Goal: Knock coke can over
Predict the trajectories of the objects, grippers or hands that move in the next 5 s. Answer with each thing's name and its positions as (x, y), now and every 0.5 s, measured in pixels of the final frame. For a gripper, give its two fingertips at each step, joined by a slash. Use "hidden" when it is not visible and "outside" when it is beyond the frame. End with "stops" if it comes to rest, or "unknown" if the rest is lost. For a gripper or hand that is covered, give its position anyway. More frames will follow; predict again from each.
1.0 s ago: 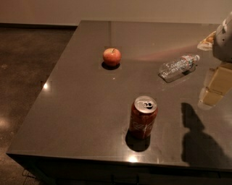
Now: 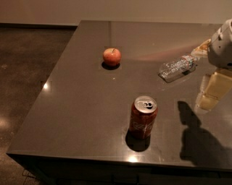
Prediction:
red coke can: (143, 117) (143, 117) (143, 117) (143, 117) (143, 117) (143, 117) (143, 117) (143, 116) (142, 112) (139, 100) (131, 89)
robot gripper: (191, 54)/(197, 111) (186, 64)/(192, 126) (181, 73)/(188, 140) (170, 78)/(173, 145) (163, 81)/(161, 146) (157, 83)/(152, 146) (151, 85)/(141, 147) (142, 95)/(135, 130) (139, 96)/(132, 121) (135, 86)/(130, 109) (126, 77)/(124, 99)

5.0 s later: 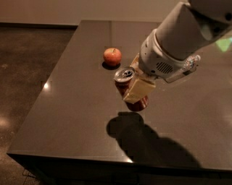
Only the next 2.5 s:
red coke can: (131, 89) (132, 87) (135, 86) (137, 87) (137, 91) (137, 95)
robot gripper: (126, 77)/(124, 99) (128, 77)/(128, 98) (133, 77)/(133, 97) (135, 78)/(136, 99) (135, 80)/(138, 105) (136, 82)/(140, 111)

